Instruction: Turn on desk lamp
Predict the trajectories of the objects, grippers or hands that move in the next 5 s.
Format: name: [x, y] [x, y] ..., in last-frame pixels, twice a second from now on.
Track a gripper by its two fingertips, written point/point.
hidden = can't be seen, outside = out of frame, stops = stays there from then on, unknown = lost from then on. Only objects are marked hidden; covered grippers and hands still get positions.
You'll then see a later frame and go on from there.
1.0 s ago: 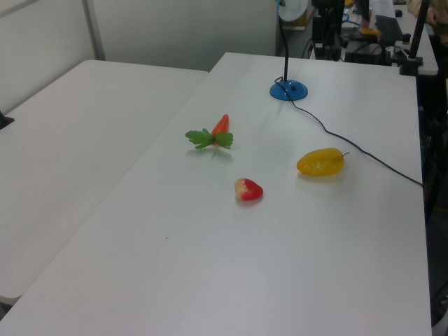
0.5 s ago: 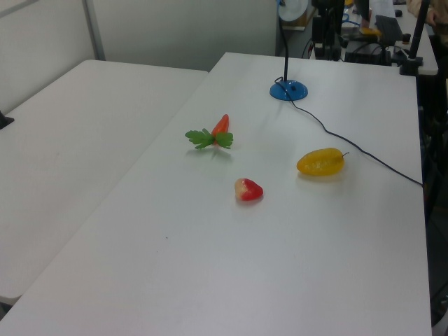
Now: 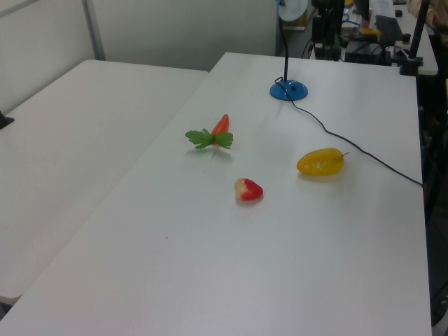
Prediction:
gripper: [330, 45]/[320, 56] [329, 49]/[320, 59] [313, 52]/[310, 53] [309, 46]/[309, 46] [310, 54]/[310, 54] [310, 58]/[309, 58] [307, 69]/[306, 69] [304, 76]/[303, 76] [298, 81]/[298, 81] [294, 85]/[294, 85] [293, 86]/[293, 86]

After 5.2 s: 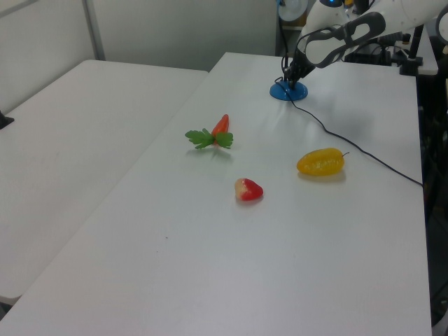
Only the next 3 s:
gripper: [291, 86]/[291, 86] [291, 86]/[291, 86] [290, 86]/[290, 86] [289, 86]/[289, 86] [284, 72]/[283, 72] [290, 74]/[290, 74] [310, 75]/[307, 78]

